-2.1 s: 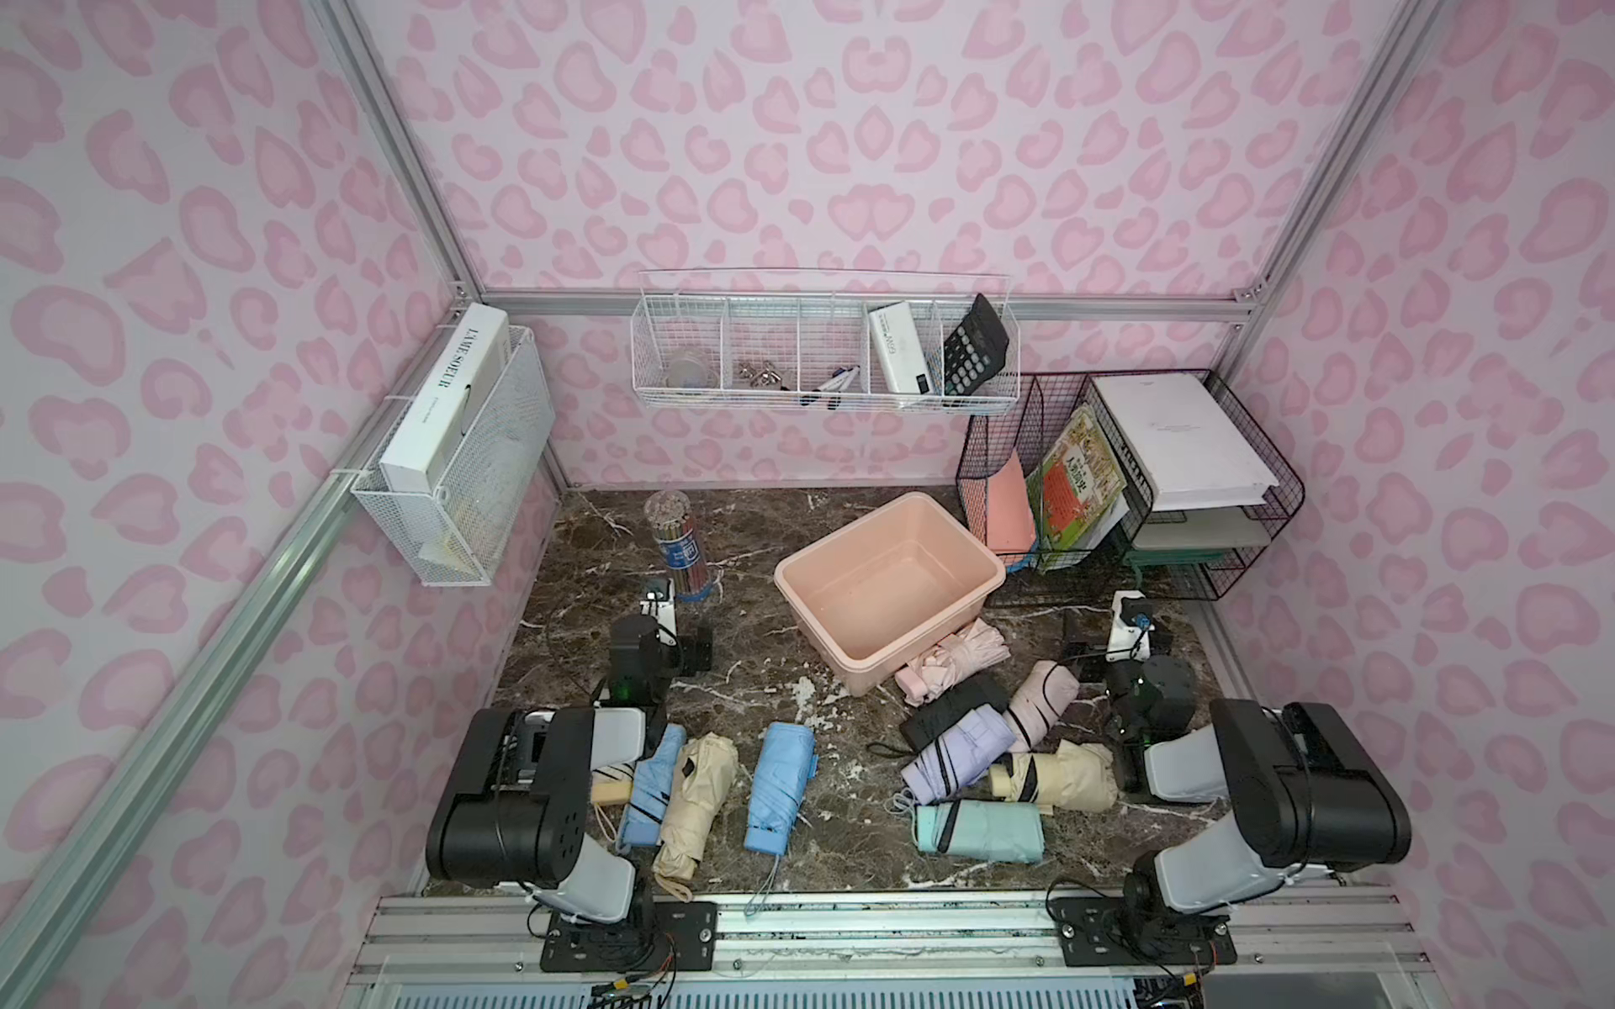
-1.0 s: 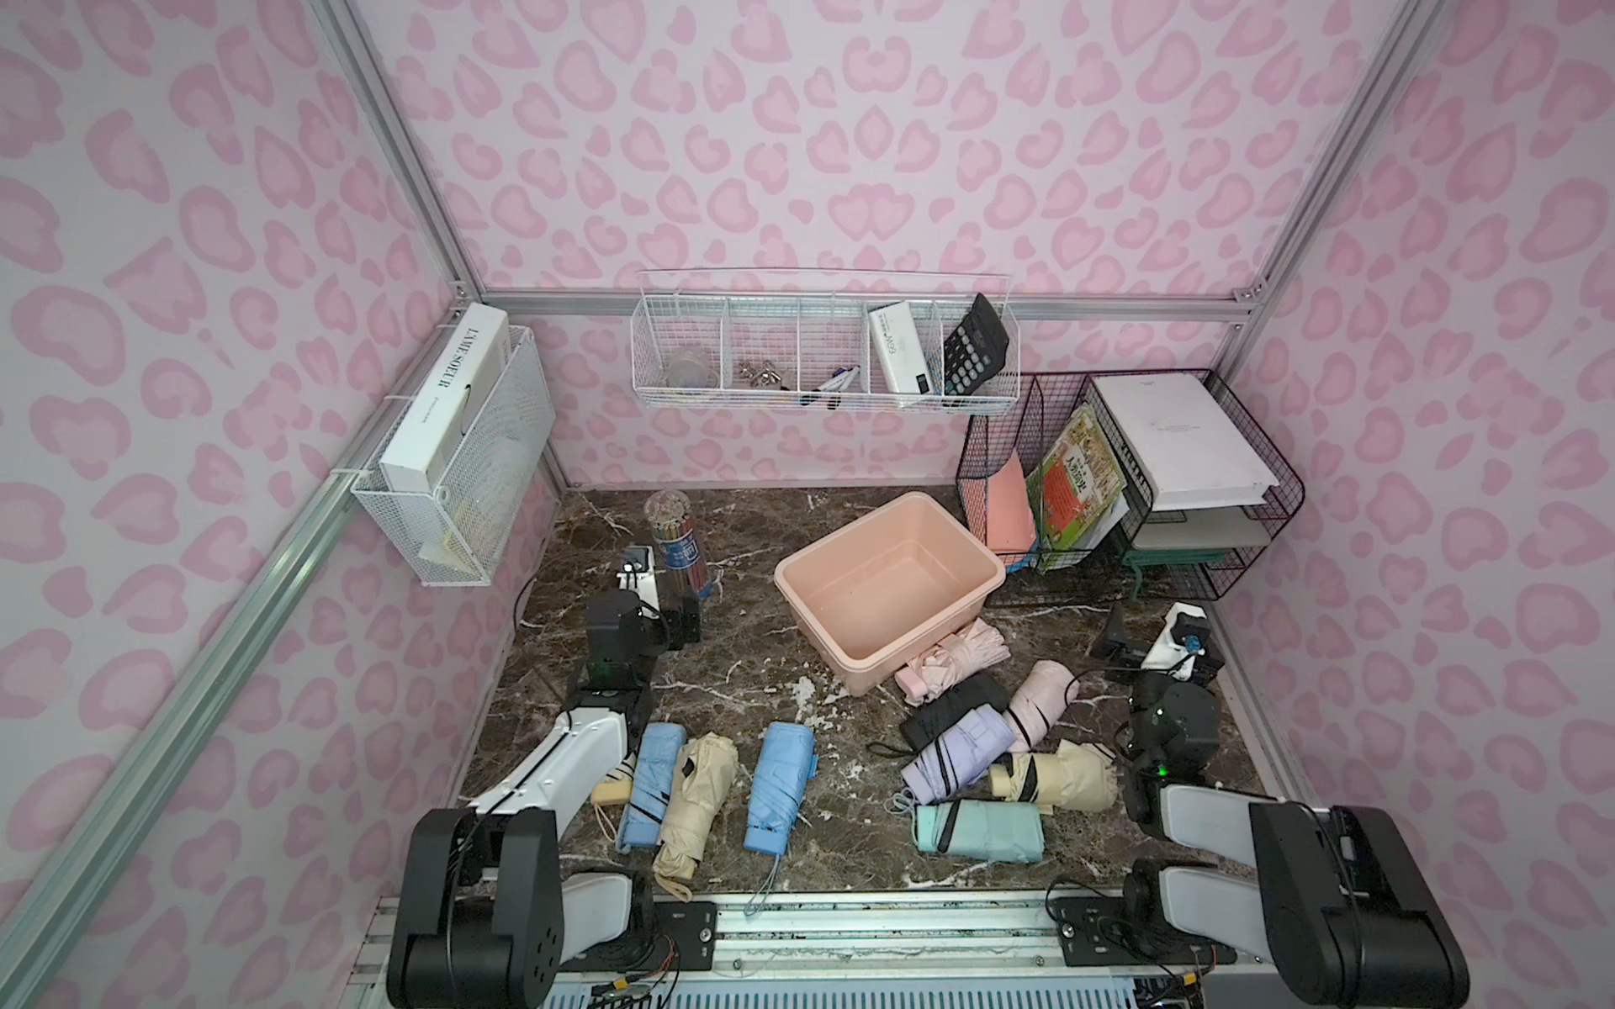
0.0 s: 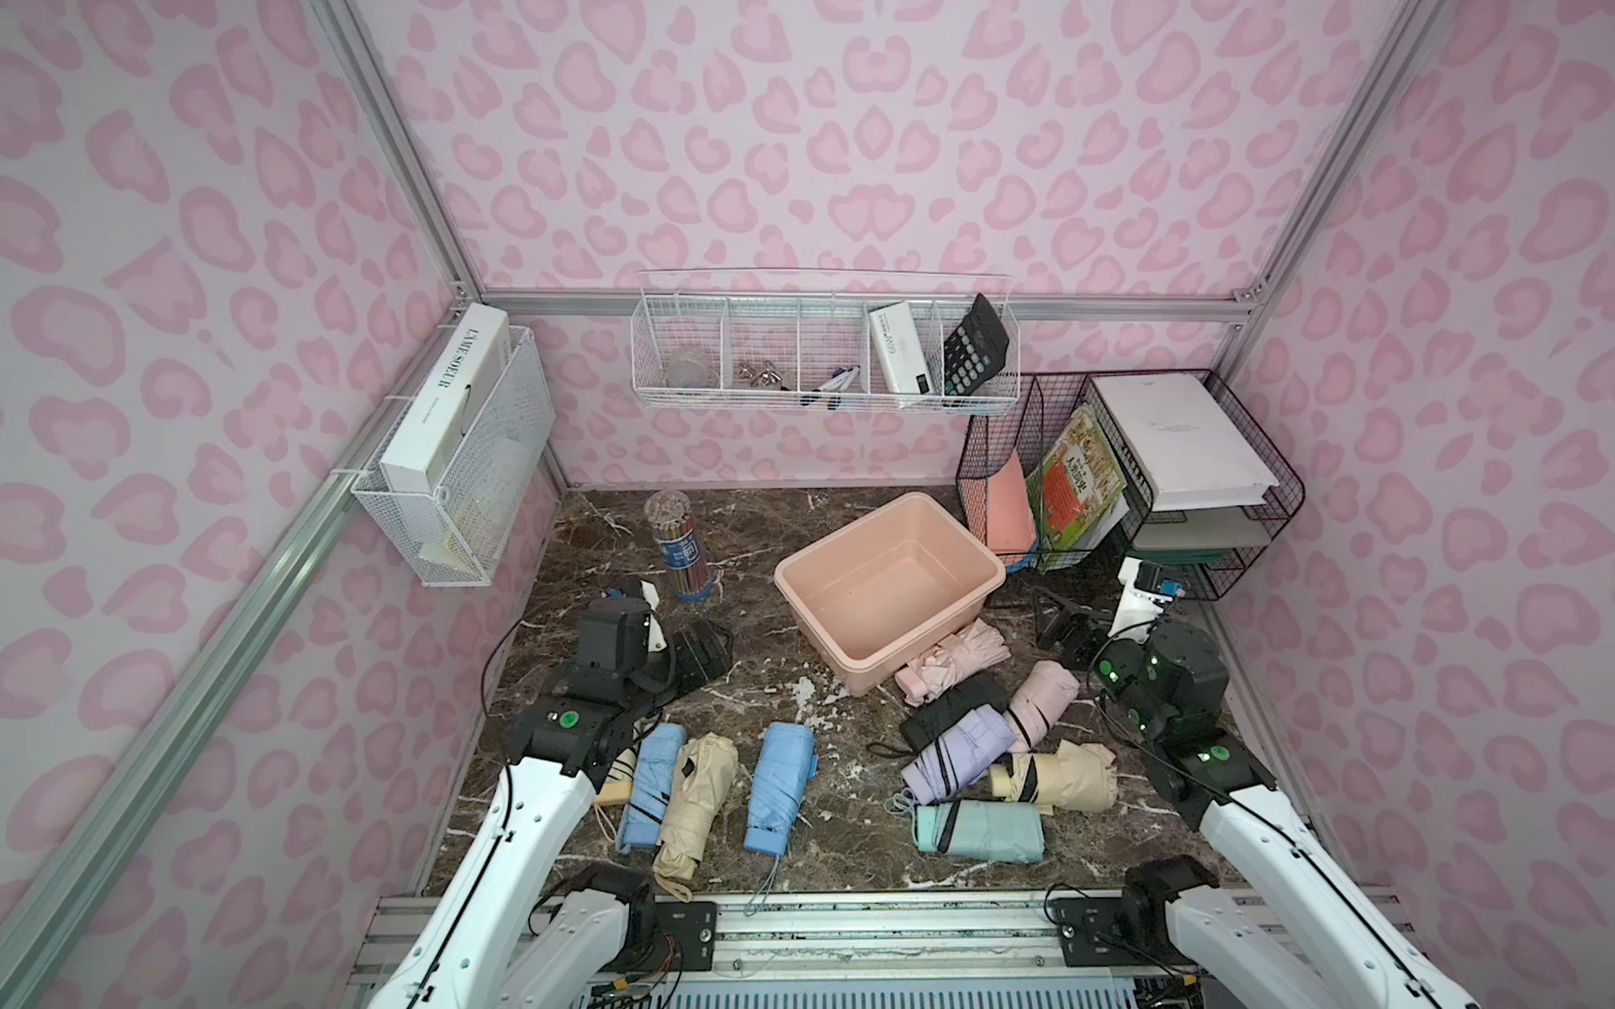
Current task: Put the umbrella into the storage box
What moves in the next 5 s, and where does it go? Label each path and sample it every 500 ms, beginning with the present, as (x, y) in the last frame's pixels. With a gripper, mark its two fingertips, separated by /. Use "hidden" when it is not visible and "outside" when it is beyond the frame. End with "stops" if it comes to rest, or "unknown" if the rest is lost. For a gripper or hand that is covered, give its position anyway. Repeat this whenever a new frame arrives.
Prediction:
pink plastic storage box: (888, 588) (888, 588) (888, 588) (888, 588) (884, 590) (866, 602) (846, 610) stops
robot's left gripper: (681, 664)/(732, 636) (740, 664)/(790, 623) (778, 636)/(828, 592) (790, 629)/(831, 600) (789, 616)/(810, 605) (753, 610)/(760, 606) (734, 608)/(740, 606) (733, 602)/(760, 597) (706, 589)/(745, 578) (642, 668)/(683, 648) (597, 711)/(638, 683)
robot's right gripper: (1036, 590)/(1088, 599) (1002, 597)/(1057, 603) (998, 590)/(1056, 592) (994, 580)/(1054, 581) (991, 566)/(1053, 565) (972, 578)/(1033, 576) (949, 584)/(1009, 576) (942, 610)/(998, 596) (915, 641)/(966, 612) (843, 749)/(862, 672) (832, 790)/(820, 712)

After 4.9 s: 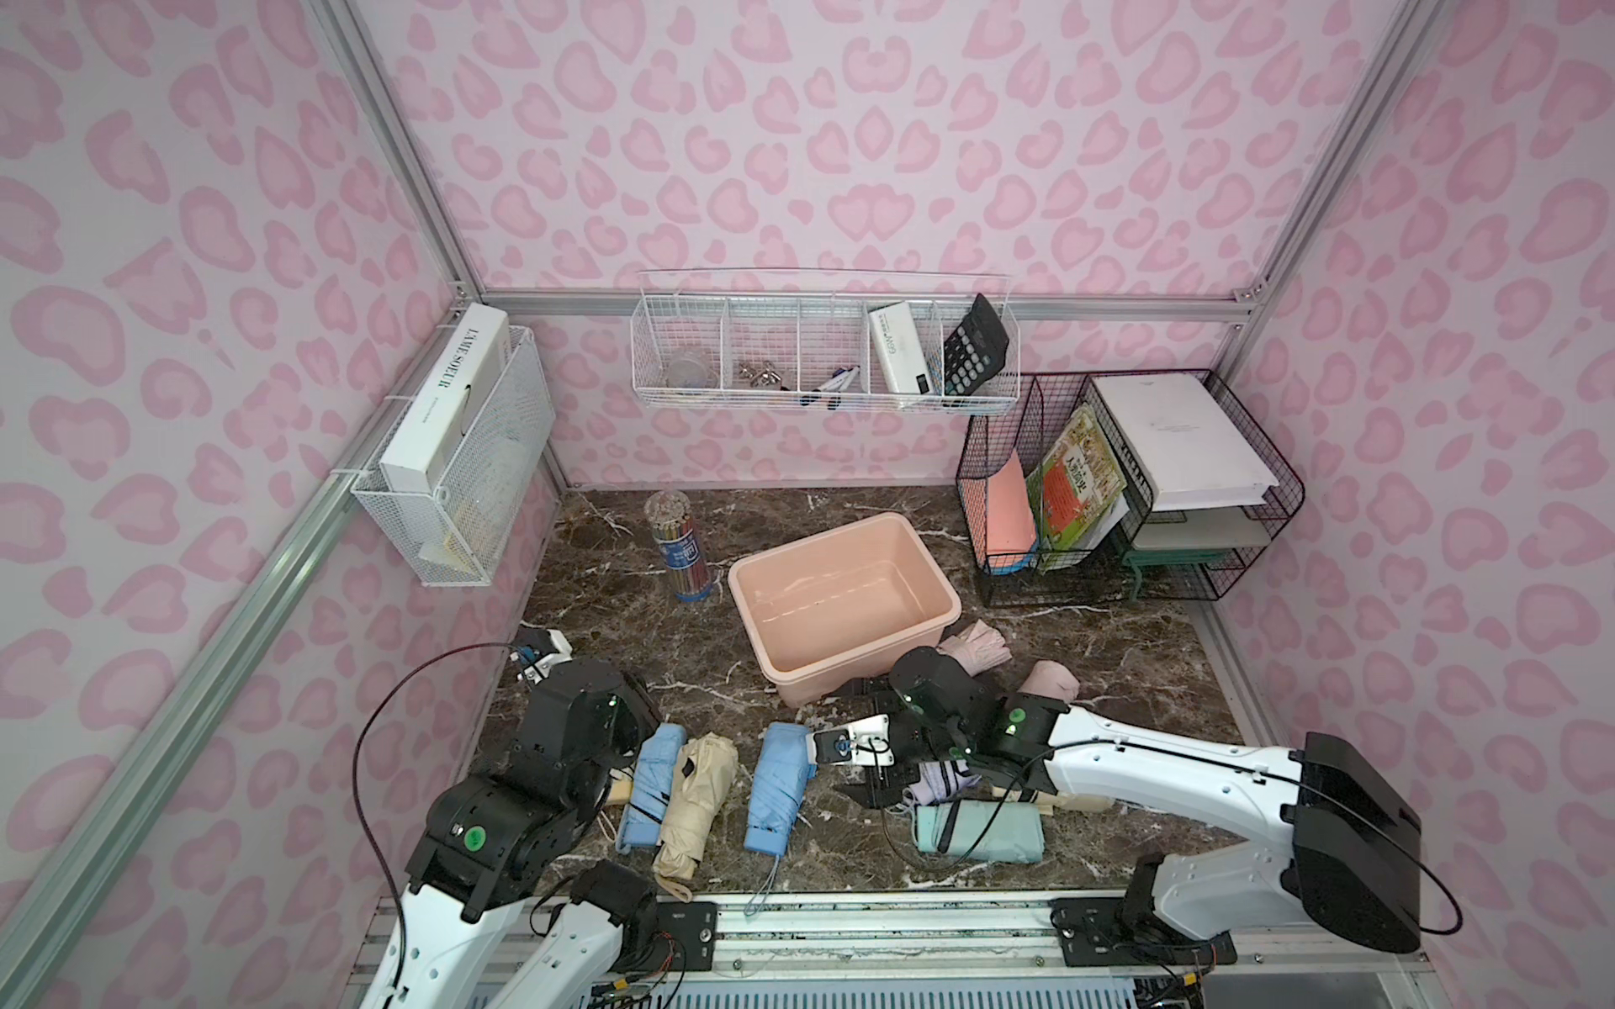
light blue folded umbrella: (780, 787) (780, 787) (780, 787) (782, 790) (805, 820) stops
robot's left gripper: (601, 704)/(643, 677) (580, 713)/(621, 682) (559, 733)/(598, 699) (555, 740)/(593, 705) (552, 749)/(590, 713) (578, 739)/(616, 705) (586, 732)/(625, 701) stops
robot's right gripper: (836, 785)/(827, 706) (808, 788)/(787, 718) (761, 781)/(753, 733) (751, 745)/(751, 707) (796, 767)/(794, 727) (808, 808)/(796, 753) (818, 841)/(792, 775) (824, 851)/(789, 789) (820, 845)/(787, 790) (827, 836)/(800, 790) (824, 831)/(805, 798)

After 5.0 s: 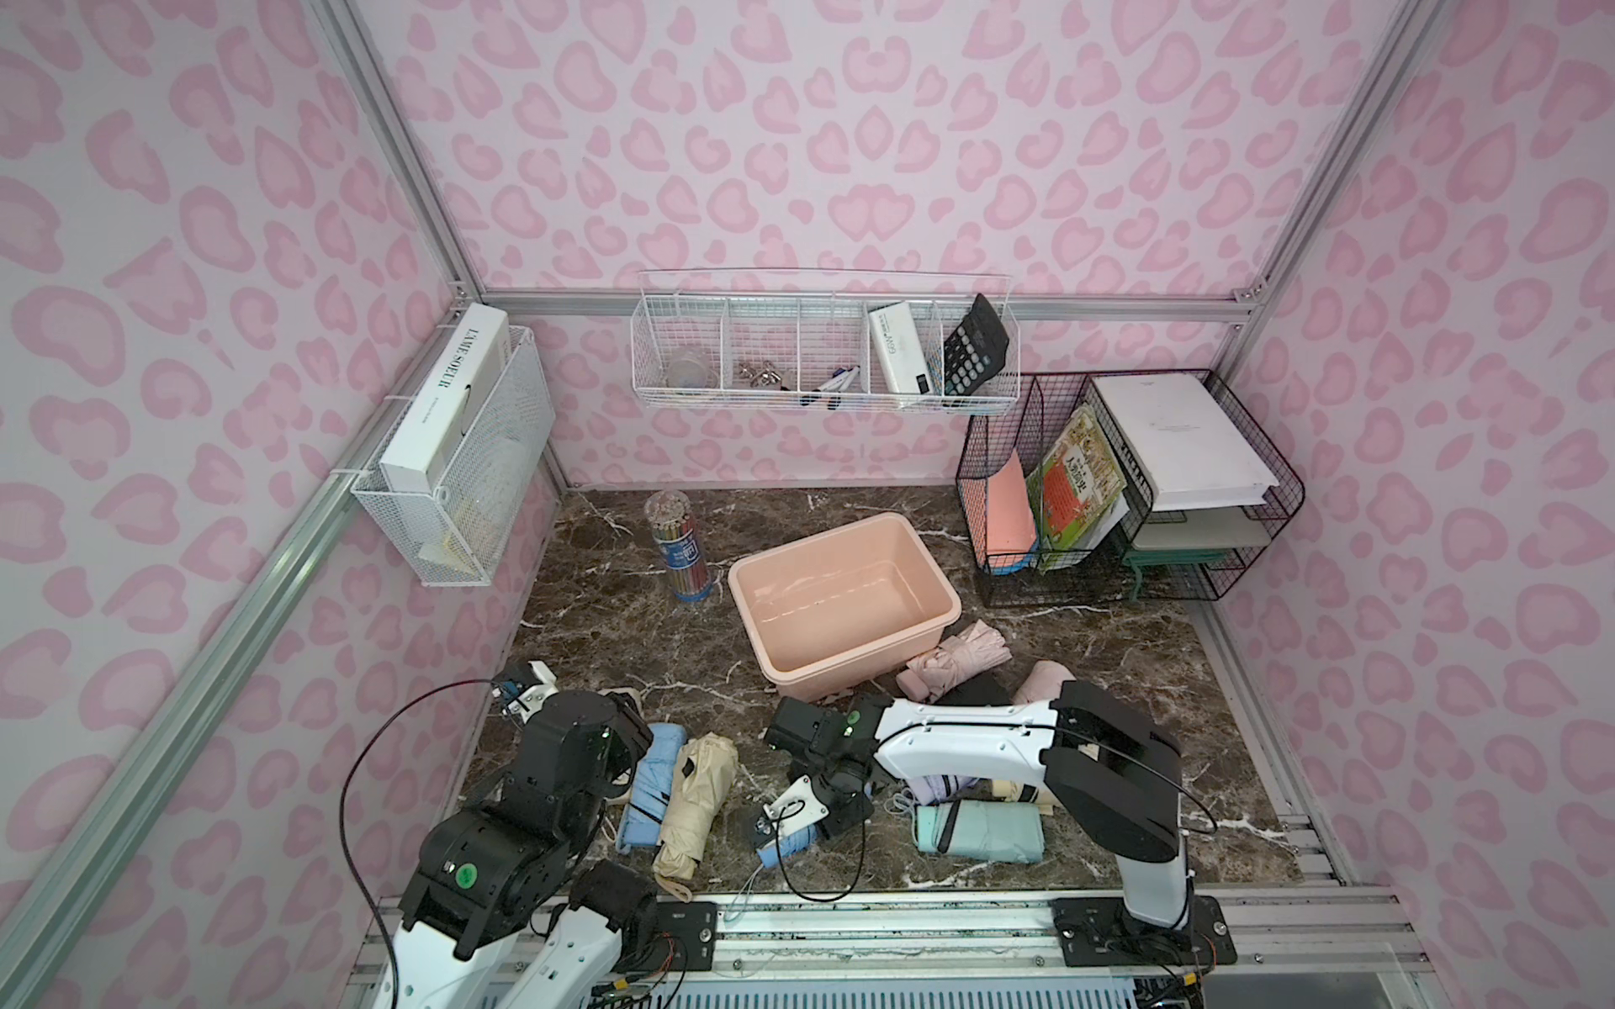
light blue folded umbrella: (810, 817) (809, 807) (808, 781) (822, 697) (816, 605) (798, 589) (787, 605) (788, 619) (783, 629) (780, 639) (768, 655)
robot's left gripper: (591, 729)/(632, 698) (597, 724)/(638, 693) (612, 705)/(653, 676) (655, 671)/(694, 647) (698, 651)/(736, 633) (724, 647)/(757, 633) (740, 652)/(767, 640) (757, 650)/(773, 642) (761, 646)/(771, 640) (756, 651)/(766, 647) (740, 667)/(752, 663)
robot's right gripper: (824, 831)/(805, 798) (821, 823)/(806, 794) (819, 816)/(809, 782) (825, 715)/(833, 681) (794, 610)/(815, 594) (771, 591)/(794, 583) (768, 611)/(790, 604) (776, 630)/(799, 625) (767, 640)/(798, 635) (769, 604)/(808, 599) (809, 588)/(849, 580)

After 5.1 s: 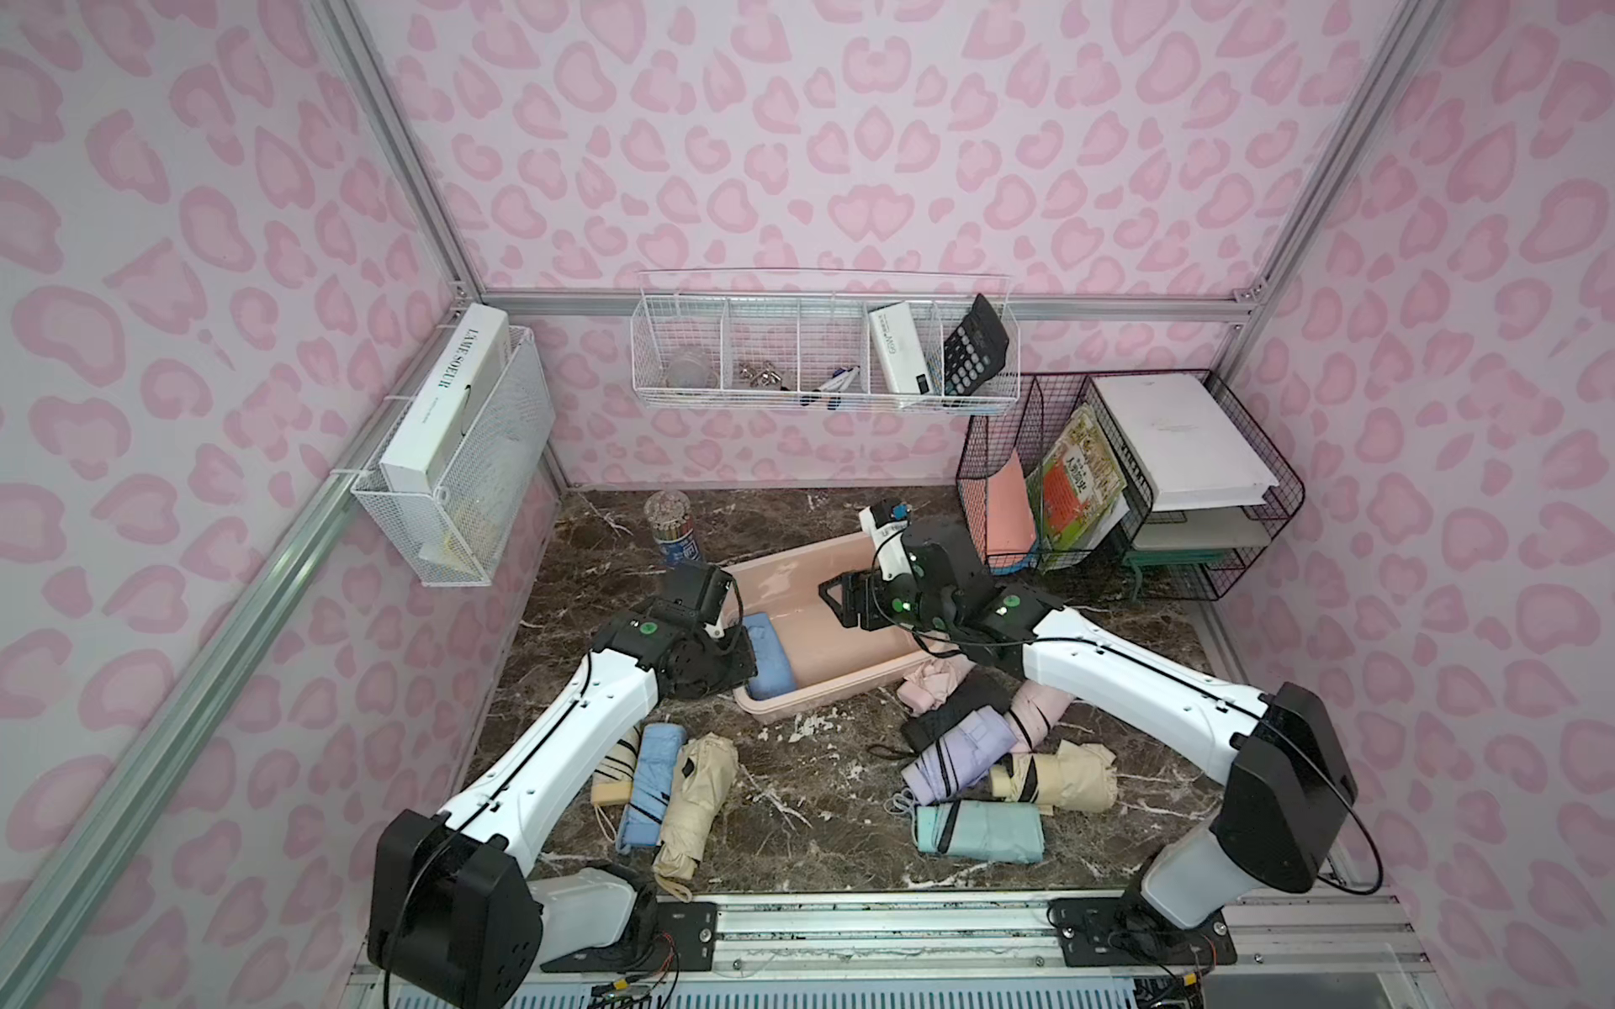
mint green folded umbrella: (979, 830) (984, 840) (984, 840) (984, 840) (984, 840) (984, 840) (982, 839) (979, 837) (971, 835) (945, 816) (899, 751)
robot's left gripper: (738, 673)/(750, 669) (735, 684)/(754, 678) (718, 672)/(754, 662) (694, 681)/(730, 666) stops
robot's right gripper: (821, 589)/(861, 580) (865, 615)/(908, 599) (901, 666)/(936, 624) (946, 810)/(944, 748) (983, 860)/(972, 797) (995, 872)/(982, 811) (994, 877)/(979, 819) (985, 865)/(974, 821) (977, 862)/(968, 828) (953, 850)/(945, 818) (891, 784)/(894, 752)

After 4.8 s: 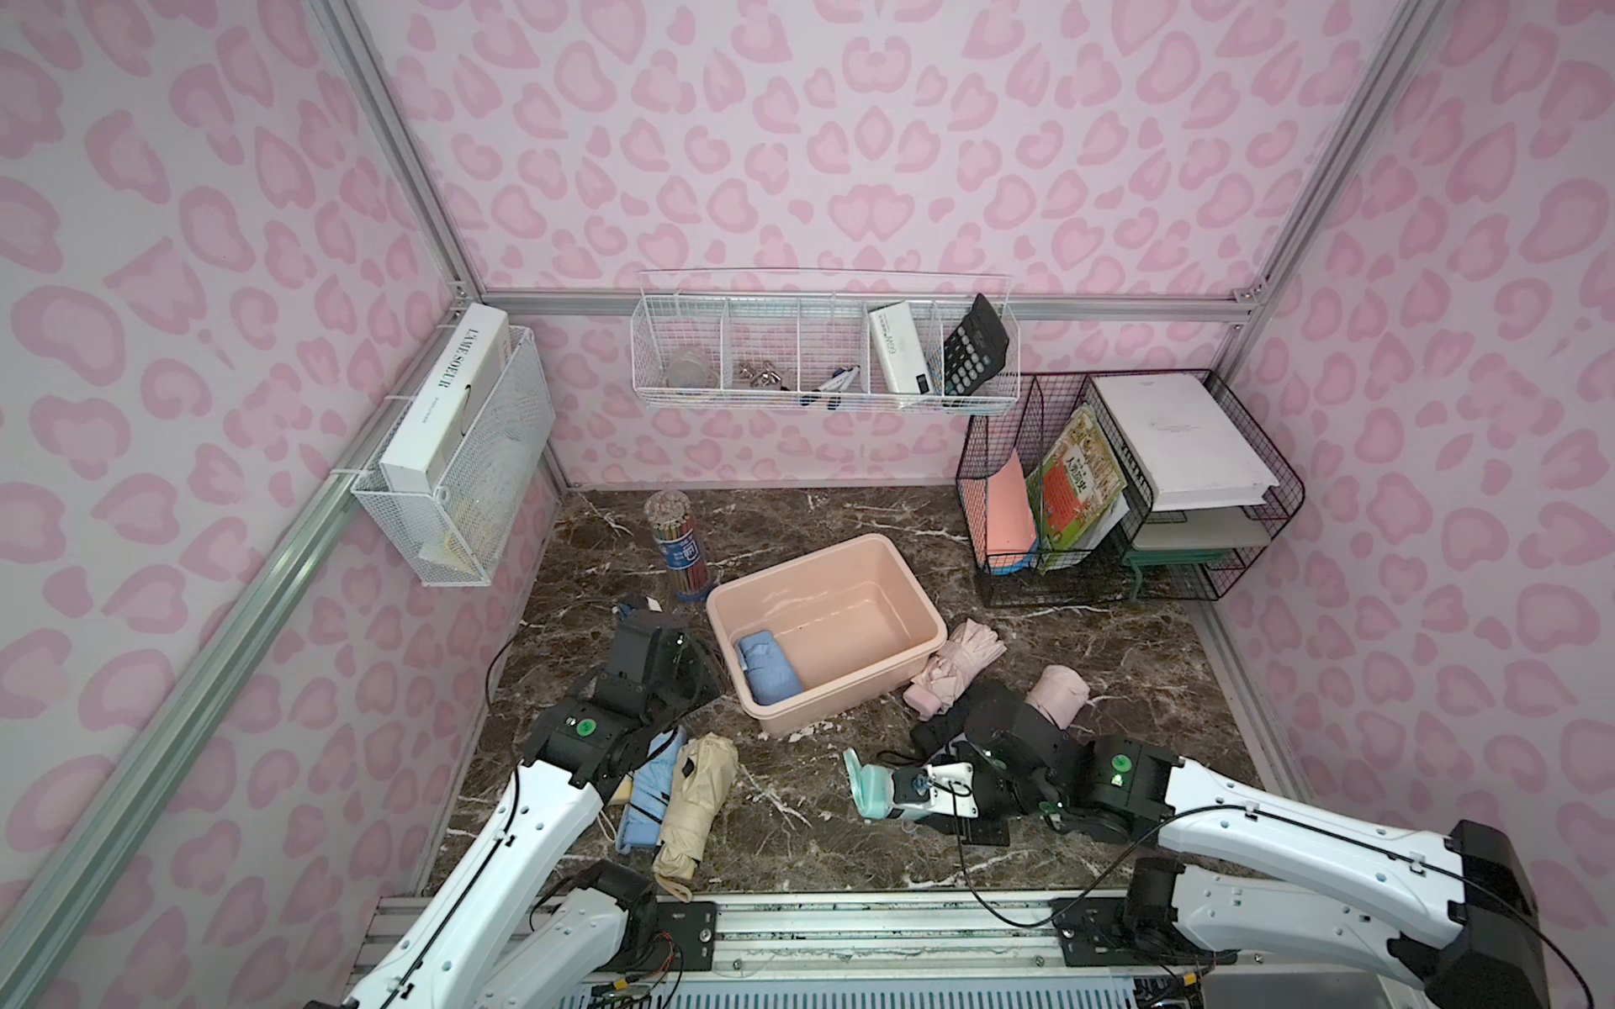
mint green folded umbrella: (921, 792) (867, 689) (820, 624) (800, 605) (800, 615) (805, 631) (807, 643) stops
robot's left gripper: (688, 677)/(722, 658) (697, 684)/(732, 667) (704, 681)/(738, 665) (714, 677)/(742, 664) (723, 666)/(743, 659) (732, 669)/(745, 664) (736, 667)/(747, 662) (736, 663)/(747, 659) (732, 663)/(748, 657) (719, 671)/(750, 659) (711, 678)/(743, 662)
robot's right gripper: (917, 821)/(915, 788) (854, 714)/(864, 687) (800, 633)/(817, 615) (785, 620)/(805, 608) (782, 626)/(802, 617) (791, 657)/(810, 647) (799, 664)/(818, 657) (787, 662)/(822, 649) (803, 622)/(838, 599) (871, 650)/(897, 598) (944, 763)/(936, 700)

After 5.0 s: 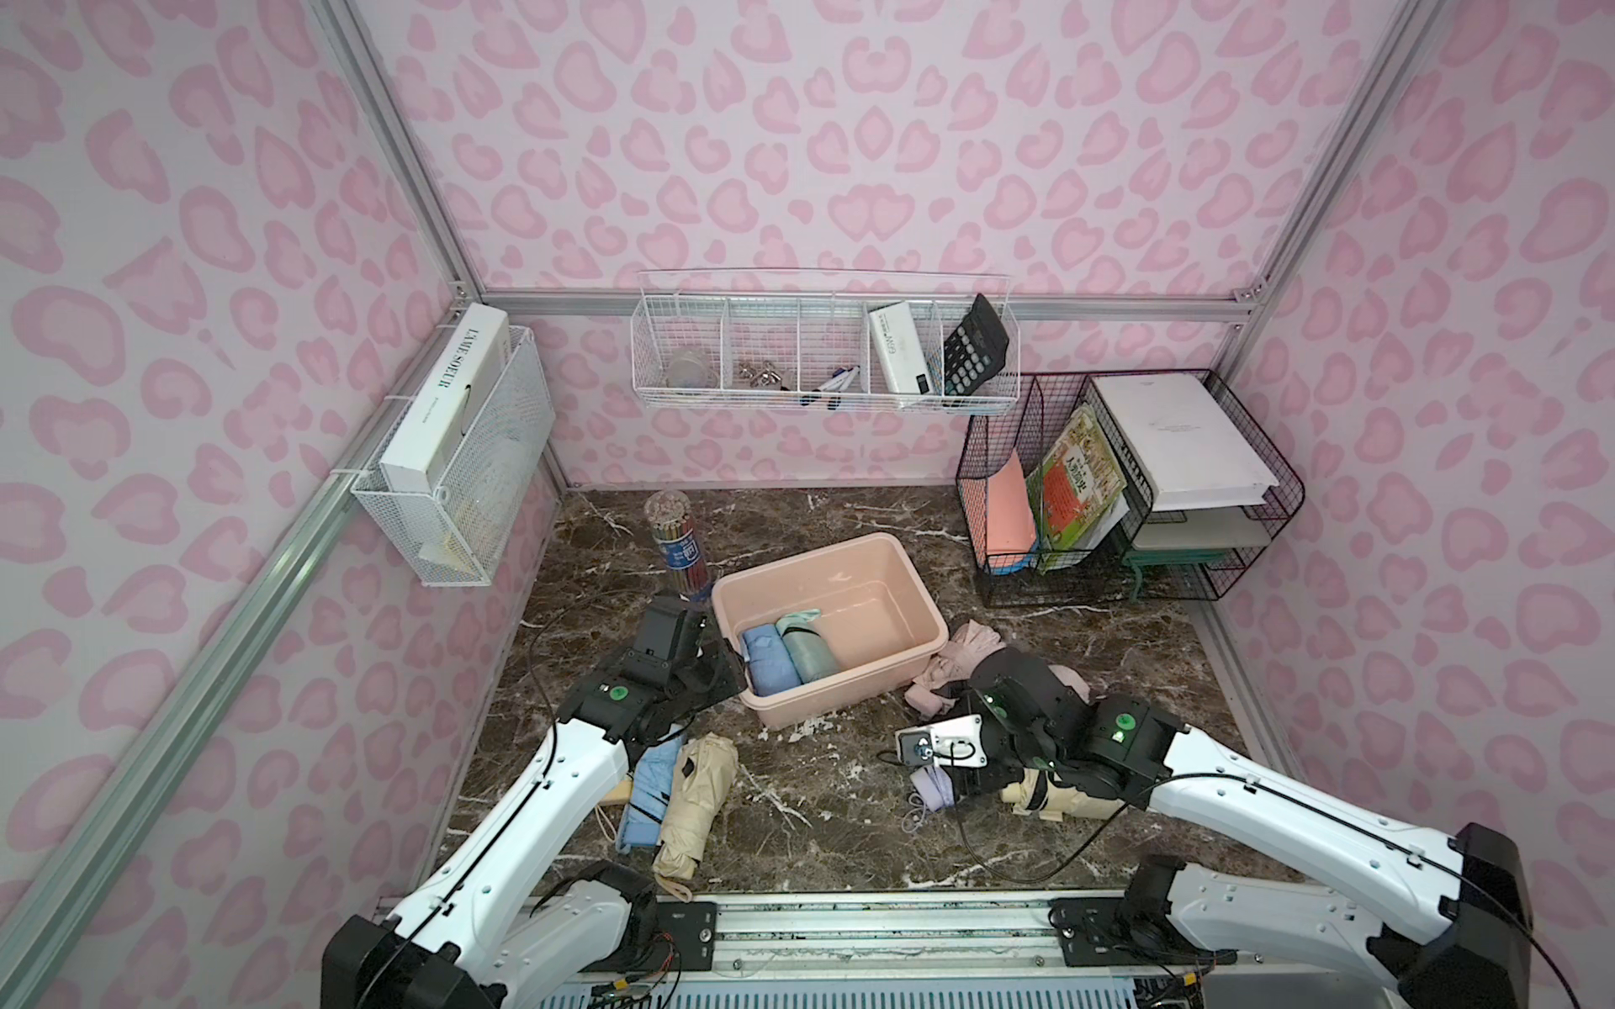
lavender folded umbrella: (966, 762) (966, 762) (966, 762) (966, 766) (971, 779) (970, 777) (960, 764) (924, 719) (873, 628) (851, 593) (840, 605)
robot's right gripper: (944, 763)/(936, 700) (982, 804)/(963, 742) (981, 797)/(961, 741) (978, 791)/(962, 743) (977, 809)/(957, 764) (967, 803)/(955, 773) (955, 789)/(946, 758) (897, 734)/(902, 701) (847, 629)/(867, 612) (827, 589)/(848, 579) (813, 604)/(834, 597)

